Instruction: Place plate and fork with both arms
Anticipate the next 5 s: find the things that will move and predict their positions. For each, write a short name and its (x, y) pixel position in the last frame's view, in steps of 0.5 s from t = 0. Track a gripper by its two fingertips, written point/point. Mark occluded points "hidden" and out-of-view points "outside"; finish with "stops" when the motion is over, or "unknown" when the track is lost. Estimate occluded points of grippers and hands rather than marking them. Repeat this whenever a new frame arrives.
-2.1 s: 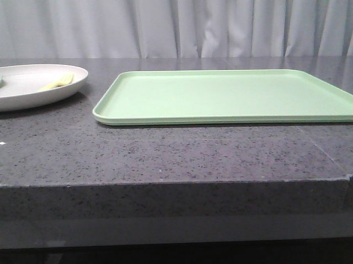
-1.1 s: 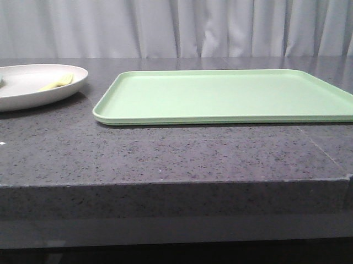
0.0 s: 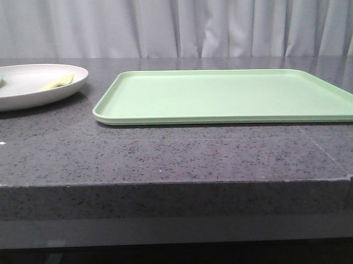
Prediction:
pale pink plate: (34, 87) (34, 87) (34, 87) (34, 87) (34, 87) (34, 87) (34, 87) (35, 81) (36, 63) (62, 45) (131, 27)
yellow plastic fork: (57, 83) (57, 83) (57, 83) (57, 83) (57, 83) (57, 83) (57, 83) (57, 78) (56, 63) (89, 44) (177, 20)
pale green spoon: (1, 81) (1, 81) (1, 81) (1, 81) (1, 81) (1, 81) (1, 81) (1, 73) (1, 52) (28, 36) (97, 26)
robot's left gripper: outside outside outside outside outside outside outside outside outside outside (58, 34)/(59, 32)

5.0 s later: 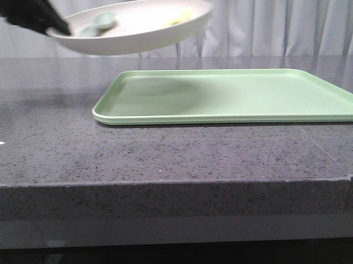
pale pink plate: (132, 27) (236, 35) (229, 77) (223, 81) (223, 82) (224, 84) (225, 86) stops
yellow plastic fork: (179, 19) (266, 26) (256, 77) (251, 83) (253, 83) (254, 83) (253, 86) stops
pale green spoon: (98, 25) (187, 35) (186, 76) (183, 75) (186, 76) (187, 78) (186, 80) stops
robot's left gripper: (62, 33)/(63, 32) (156, 52)/(158, 50) (154, 84)/(156, 83) (142, 80)/(144, 79) (142, 77)/(143, 76) (146, 78)/(163, 69) (119, 28)/(143, 21) outside outside outside outside

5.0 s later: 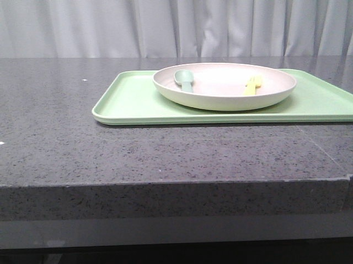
yellow plastic fork: (252, 87) (252, 87) (252, 87) (252, 87) (252, 87) (257, 87) (259, 86) (260, 84) (274, 29) (299, 41) (325, 70)
robot's right gripper: outside outside (246, 22)/(279, 26) (246, 62)/(278, 63) (246, 82)/(272, 83) (251, 82)/(266, 83) (256, 83)/(263, 83) (256, 83)/(262, 83) (262, 34)/(268, 35) (352, 14)/outside (339, 69)/(346, 70)

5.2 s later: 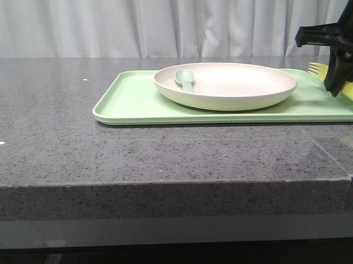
yellow plastic fork: (335, 82) (332, 87) (322, 101) stops
robot's right gripper: (334, 81)/(340, 81) (326, 84)/(333, 85) (313, 87)/(344, 91) (323, 58)/outside outside outside outside stops

